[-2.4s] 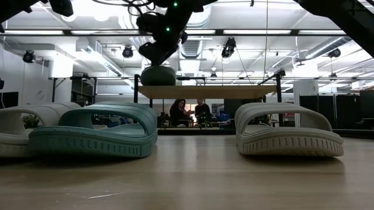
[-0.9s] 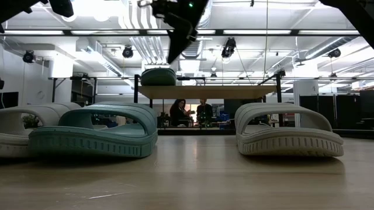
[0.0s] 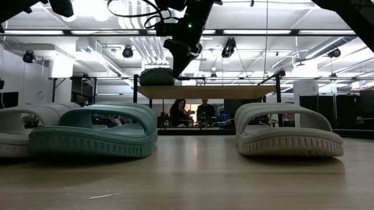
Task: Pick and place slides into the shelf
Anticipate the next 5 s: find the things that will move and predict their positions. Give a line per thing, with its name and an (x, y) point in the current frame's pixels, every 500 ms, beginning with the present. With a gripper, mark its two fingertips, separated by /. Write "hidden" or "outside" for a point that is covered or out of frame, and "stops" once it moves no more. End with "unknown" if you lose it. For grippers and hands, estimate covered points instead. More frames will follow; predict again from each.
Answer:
robot's right gripper: (175, 76)/(175, 76) (177, 78)/(177, 78) (184, 79)/(184, 79) (178, 79)/(178, 79) (177, 81)/(177, 81) (194, 76)/(194, 76) (187, 22)/(187, 22) outside outside (171, 10)/(171, 10) outside

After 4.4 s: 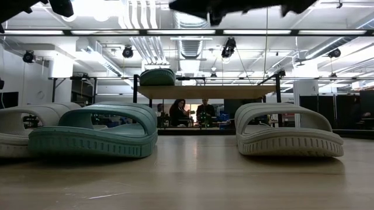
robot's right gripper: (170, 5)/(170, 5) outside outside outside outside outside outside (116, 44)/(119, 38) (118, 94)/(121, 83) (103, 101)/(109, 84) (103, 122)/(106, 99)

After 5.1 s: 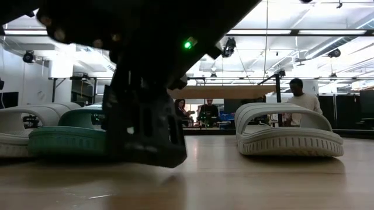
green slide sandal: (96, 131) (100, 129) (104, 125) (119, 123) (125, 109) (135, 85) (156, 48) (169, 28) (180, 15) (197, 7) (220, 12)
robot's right gripper: (107, 122)/(110, 98) (114, 117)/(118, 98) (117, 111)/(119, 105) (131, 104)/(131, 104) (135, 89)/(135, 88) (141, 61)/(142, 61) (155, 31)/(155, 31) (176, 12)/(176, 11) outside outside outside

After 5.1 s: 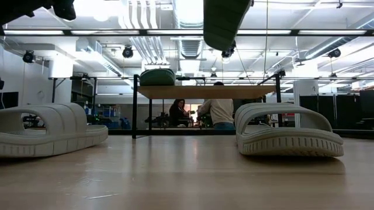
green slide sandal: (224, 14) (210, 5) (181, 6) (187, 22) (194, 42) (199, 56) (200, 60) (201, 62) (203, 66) (202, 69) (200, 72)
robot's right gripper: outside outside outside (191, 9)/(191, 9) (198, 36)/(198, 36) (198, 42)/(198, 42) (201, 51)/(201, 51) (202, 51)/(202, 51) (206, 50)/(206, 50) (201, 60)/(201, 59) (198, 61)/(198, 61)

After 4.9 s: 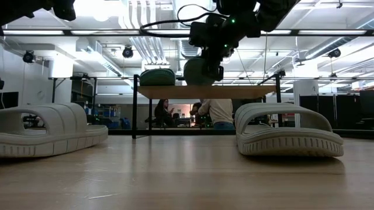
green slide sandal: (201, 72) (196, 73) (193, 74) (190, 76) (187, 77) stops
robot's right gripper: (199, 61)/(199, 60) (195, 63)/(195, 63) (188, 71)/(188, 71) (188, 71)/(188, 70) (186, 72)/(186, 68) (180, 70)/(181, 63) (182, 70)/(183, 65) (171, 63)/(172, 59) (198, 51)/(199, 49) (209, 78)/(209, 78) (202, 82)/(202, 82)

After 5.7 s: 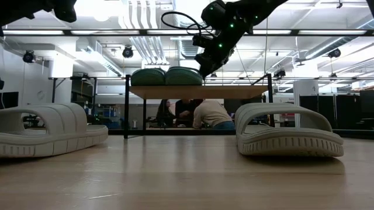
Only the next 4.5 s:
robot's left gripper: outside outside outside outside outside outside outside outside (97, 1)/outside (100, 4)/outside
robot's right gripper: (197, 79)/(197, 79) (196, 73)/(196, 73) (173, 40)/(173, 40) outside (234, 1)/(234, 1) (213, 4)/(213, 4) outside outside (285, 19)/(285, 19) (286, 29)/(286, 29)

